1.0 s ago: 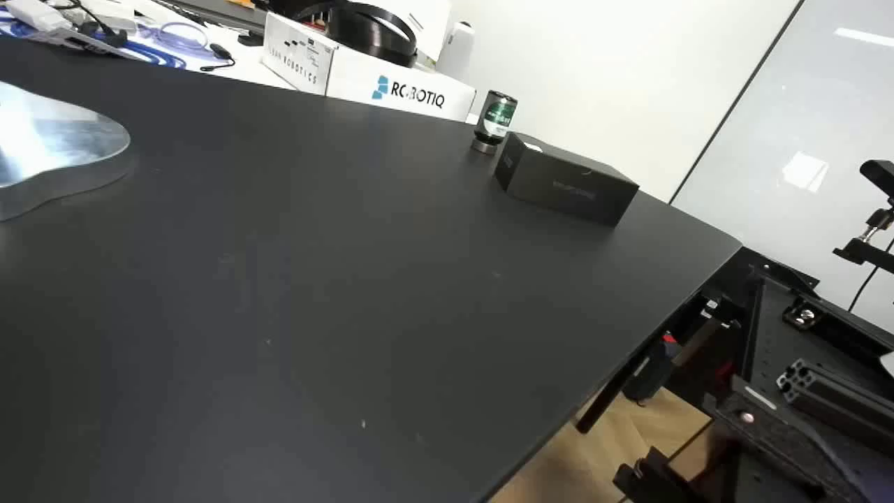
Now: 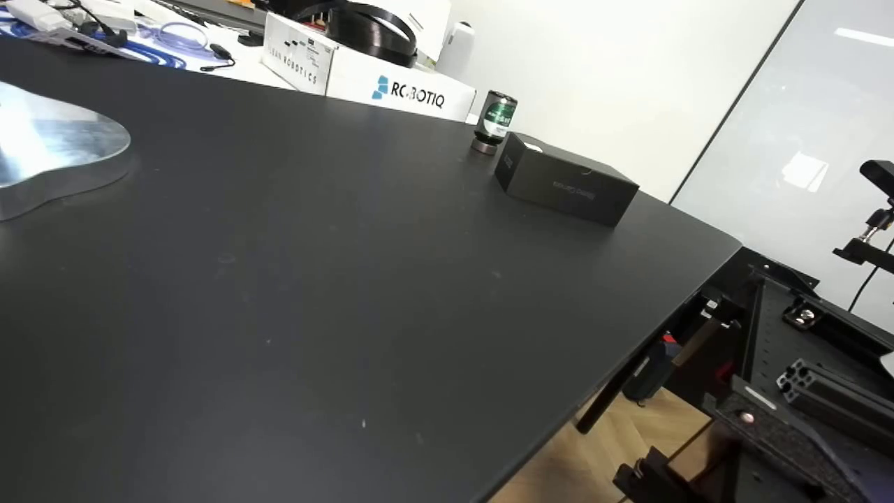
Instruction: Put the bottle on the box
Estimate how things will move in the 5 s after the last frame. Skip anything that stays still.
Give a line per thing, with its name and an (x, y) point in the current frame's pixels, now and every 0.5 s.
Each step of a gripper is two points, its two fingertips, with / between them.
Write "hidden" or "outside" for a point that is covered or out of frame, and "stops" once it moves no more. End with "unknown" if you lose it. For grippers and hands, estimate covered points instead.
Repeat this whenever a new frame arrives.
gripper: outside outside outside outside outside outside (564, 53)/(520, 38) (555, 76)/(514, 61) (550, 82)/(510, 67) (548, 81)/(508, 66) (528, 84)/(490, 65)

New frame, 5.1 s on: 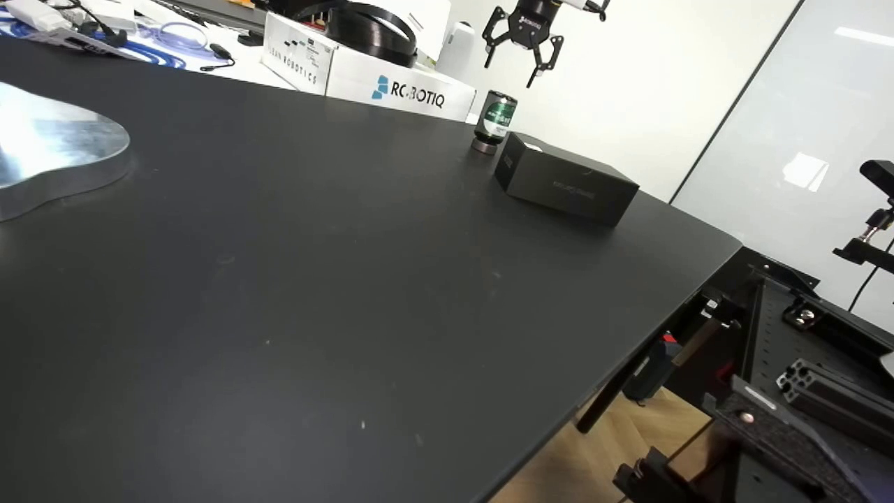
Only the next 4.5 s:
green-labeled glass bottle: (493, 122) (493, 122) (493, 122) (497, 114) (509, 91) (553, 79) (601, 87) (623, 109) (620, 126) (617, 129)
gripper: (526, 87)/(488, 68) (520, 103)/(482, 85) (518, 109)/(481, 92) (512, 118)/(479, 104) (520, 89)/(492, 76) (570, 75)/(539, 61) (625, 76)/(592, 62) (645, 101)/(613, 88) (639, 123)/(608, 108) (649, 107)/(609, 83)

